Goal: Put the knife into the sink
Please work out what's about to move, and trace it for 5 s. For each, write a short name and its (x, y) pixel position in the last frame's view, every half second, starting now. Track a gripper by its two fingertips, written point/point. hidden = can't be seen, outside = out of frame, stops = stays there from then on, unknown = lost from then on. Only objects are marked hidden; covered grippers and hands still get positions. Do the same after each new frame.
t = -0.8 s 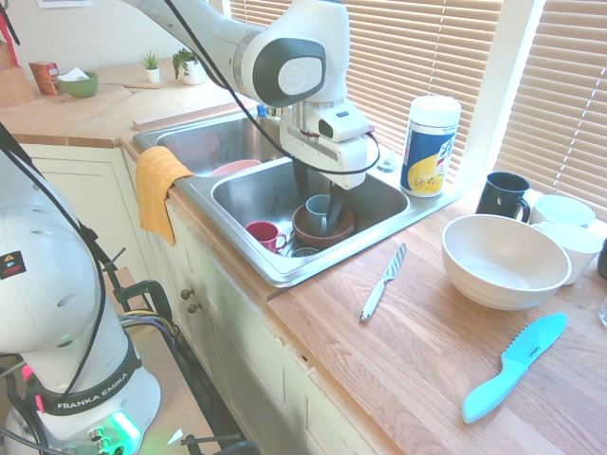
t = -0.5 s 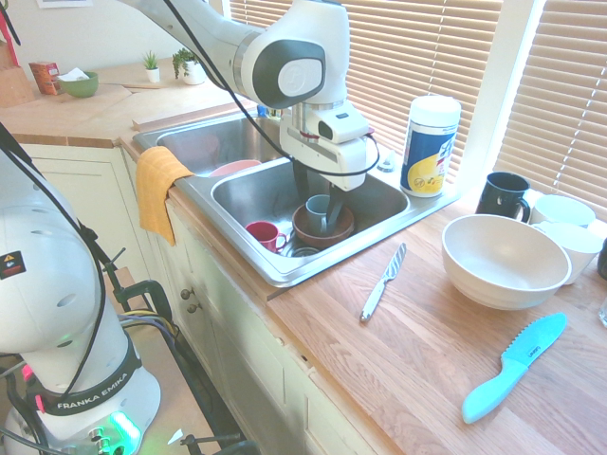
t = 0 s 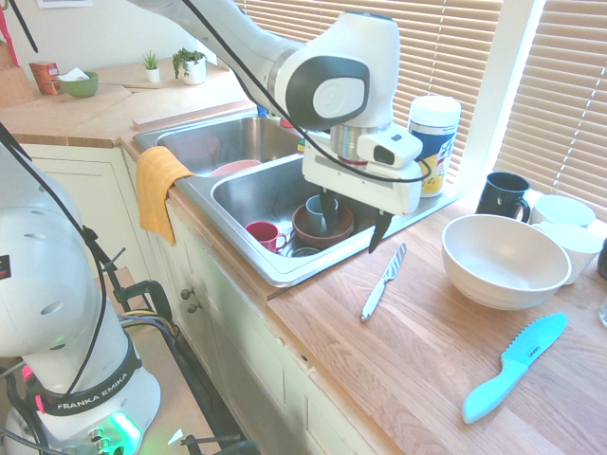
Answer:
silver knife: (384, 282) (384, 282) (384, 282) (384, 282) (384, 282) (384, 282) (382, 284) (377, 282) (377, 276) (382, 250) (377, 231)
gripper: (372, 249)/(336, 232) (399, 285)/(358, 267) (405, 296)/(364, 276) (401, 308)/(360, 286) (386, 311)/(345, 289) (386, 307)/(346, 286) (381, 301)/(350, 286) (373, 297)/(357, 289) (366, 293)/(364, 291) (376, 262)/(373, 261) (352, 211)/(350, 210)

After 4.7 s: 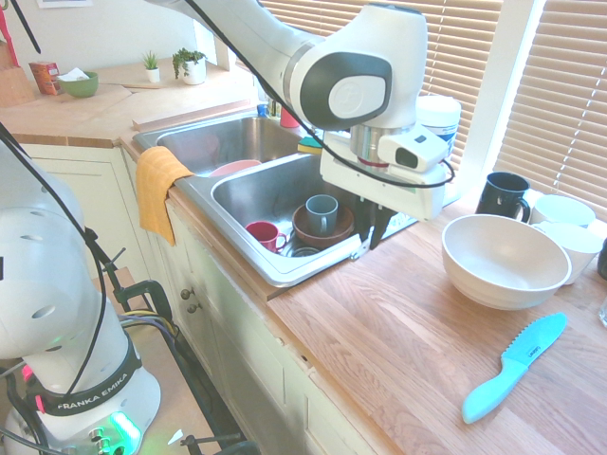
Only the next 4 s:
silver knife: (384, 233) (370, 229) (356, 225) (343, 222) (345, 226) (346, 231) (346, 236) hidden hidden
gripper: (370, 239)/(368, 237) (342, 202)/(340, 201) (332, 212)/(331, 211) (329, 235)/(328, 233) (333, 245)/(332, 244) (331, 251)/(330, 250) (330, 254)/(329, 253) (331, 256)/(329, 254) (335, 261)/(326, 253)

